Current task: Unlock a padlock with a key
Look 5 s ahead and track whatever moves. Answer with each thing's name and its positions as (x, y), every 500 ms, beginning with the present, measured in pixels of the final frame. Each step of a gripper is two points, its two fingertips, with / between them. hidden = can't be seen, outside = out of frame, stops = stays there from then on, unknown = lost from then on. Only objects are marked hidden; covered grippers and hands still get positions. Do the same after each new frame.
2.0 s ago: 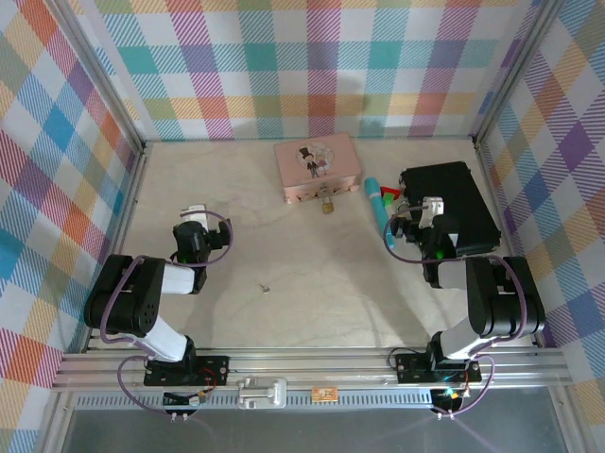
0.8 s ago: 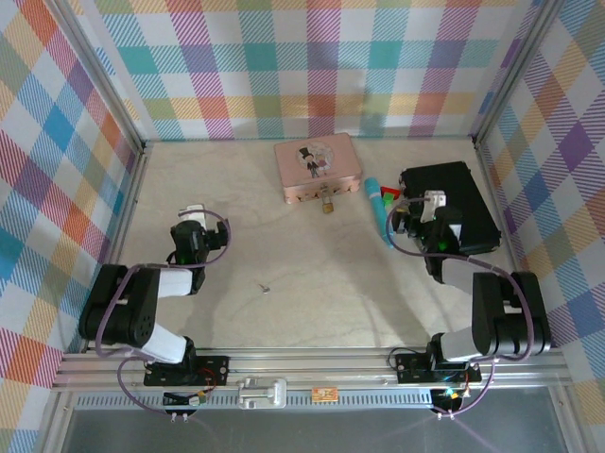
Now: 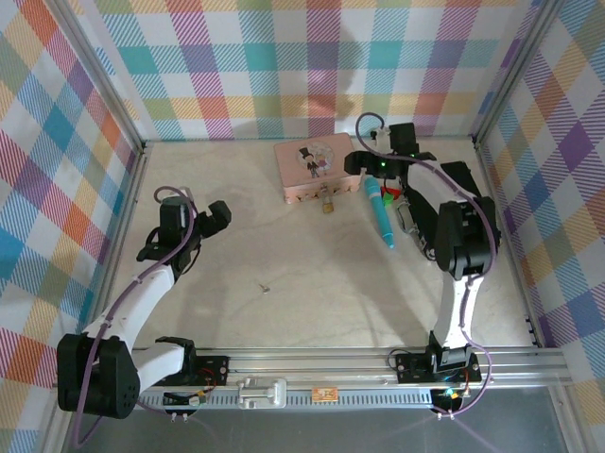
pink tin box: (318, 168) (302, 168) (287, 169) (268, 182) (265, 193) stops
brass padlock: (327, 202) (318, 199) (300, 198) (287, 212) (283, 224) stops
small silver key: (265, 288) (265, 288) (265, 288) (265, 288) (265, 288) (265, 288) (265, 288) hidden hidden (284, 271) (285, 261)
robot's left gripper: (187, 217)/(218, 205) (193, 225)/(222, 211) (191, 225)/(221, 211) (197, 240)/(224, 225) (200, 246)/(226, 230) (198, 248)/(224, 232) (193, 256)/(217, 236) (182, 257)/(204, 235) (181, 258)/(203, 236) (185, 257)/(205, 234) (222, 248)/(238, 229)
robot's right gripper: (350, 163)/(375, 164) (324, 164)/(345, 162) (307, 171)/(328, 168) (299, 183)/(312, 179) (297, 195)/(313, 190) (297, 203)/(316, 195) (267, 277)/(282, 264) (258, 287)/(274, 276) (268, 286)/(277, 282) (280, 282)/(280, 282) (303, 245)/(303, 245)

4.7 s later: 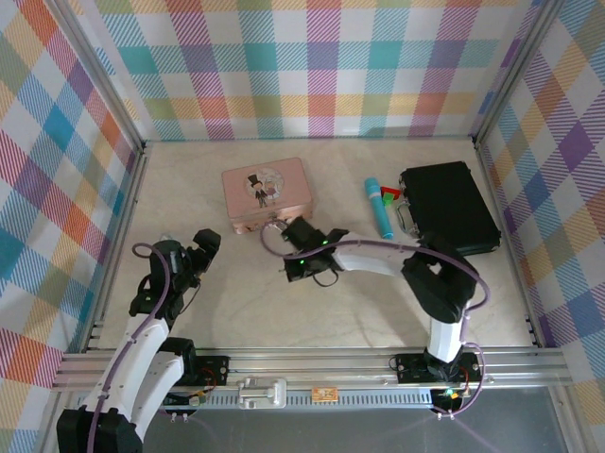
small silver key: (284, 271) (287, 254) (289, 237) (296, 218) (302, 210) (299, 217) stops
robot's left gripper: (195, 256)/(212, 233) (245, 239)/(263, 225) (275, 214)/(285, 211) (279, 214)/(280, 214) (285, 204)/(285, 204) (294, 209)/(294, 209) (293, 208)/(294, 208) (293, 205)/(294, 205) stops
robot's right gripper: (292, 267)/(292, 267) (300, 237)/(300, 237) (294, 223)/(294, 223) (292, 221)/(296, 221) (307, 201)/(310, 199) (302, 213)/(304, 211) (301, 214)/(302, 212) (301, 212)/(301, 210) (299, 213)/(300, 211) (297, 218)/(297, 217) (302, 215)/(303, 213)

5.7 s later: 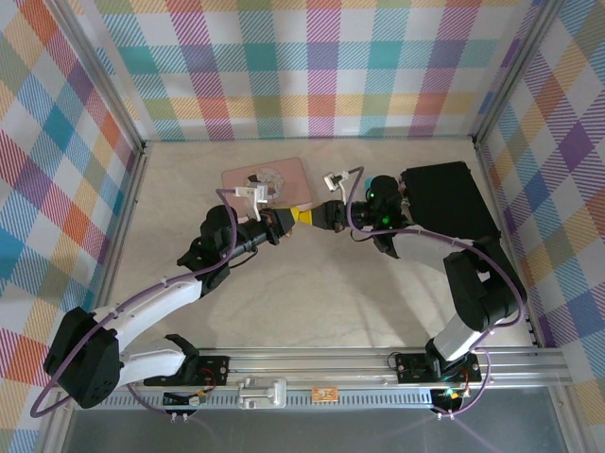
small silver key: (298, 215) (307, 219) (329, 223) (354, 223) (351, 221) (348, 221) (345, 226) (336, 234) (323, 239) (309, 239) (303, 239)
robot's left gripper: (293, 203)/(293, 203) (265, 200)/(284, 200) (256, 230)/(278, 223) (272, 238)/(295, 231) (282, 222)/(301, 215) (275, 225)/(294, 218) (286, 218)/(289, 217) (288, 226)/(290, 225) stops
robot's right gripper: (300, 213)/(300, 213) (307, 218)/(307, 218) (333, 226)/(333, 226) (359, 224)/(359, 224) (356, 221)/(356, 221) (354, 221)/(354, 221) (352, 222)/(352, 222) (343, 235)/(343, 235) (321, 244)/(321, 245) (308, 238)/(308, 238) (308, 240)/(308, 240)

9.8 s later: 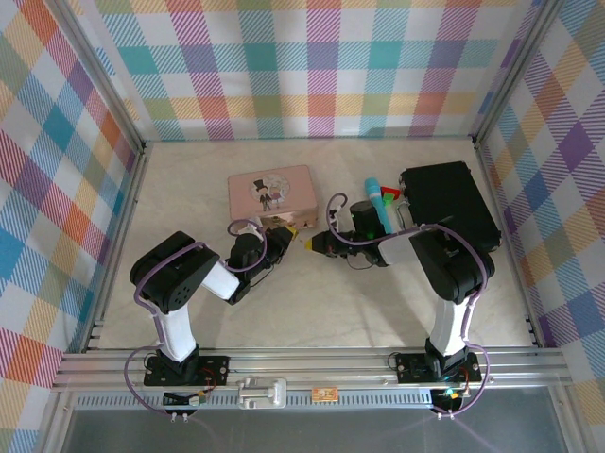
small silver key: (304, 243) (306, 246) (303, 241) (300, 239) (298, 234) (301, 231) (302, 229) stops
robot's right gripper: (308, 244)/(308, 244) (310, 246)/(310, 246) (306, 243)/(306, 243) (303, 239)/(303, 239) (300, 237)/(300, 237) (307, 231)/(307, 231) stops

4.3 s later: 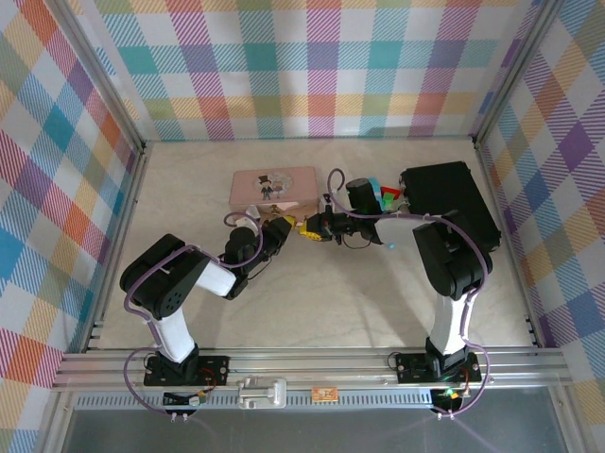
pink tin box: (273, 196) (274, 195) (275, 194) (276, 193) (275, 193) (278, 193) (287, 196) (286, 202) (285, 208) stops
brass padlock: (286, 217) (287, 217) (287, 217) (287, 217) (282, 205) (285, 205) (294, 213) (289, 227) (284, 241) stops
small silver key: (299, 227) (298, 227) (297, 227) (296, 227) (291, 215) (294, 214) (303, 223) (297, 237) (291, 252) stops
robot's left gripper: (291, 217)/(291, 216) (294, 218)/(295, 216) (294, 218)/(295, 217) (291, 217)/(292, 216) (285, 199)/(287, 198) (287, 201)/(288, 200) (297, 212)/(298, 211) (287, 224)/(289, 223) (284, 236)/(286, 235) (271, 240)/(288, 233) (246, 237)/(264, 227)
robot's right gripper: (302, 228)/(302, 228) (305, 228)/(305, 228) (302, 227)/(302, 227) (297, 226)/(297, 226) (291, 208)/(291, 208) (297, 208)/(296, 210) (309, 214)/(310, 224) (313, 228)/(320, 236) (323, 236)/(333, 240) (325, 231)/(340, 235) (312, 205)/(330, 209)

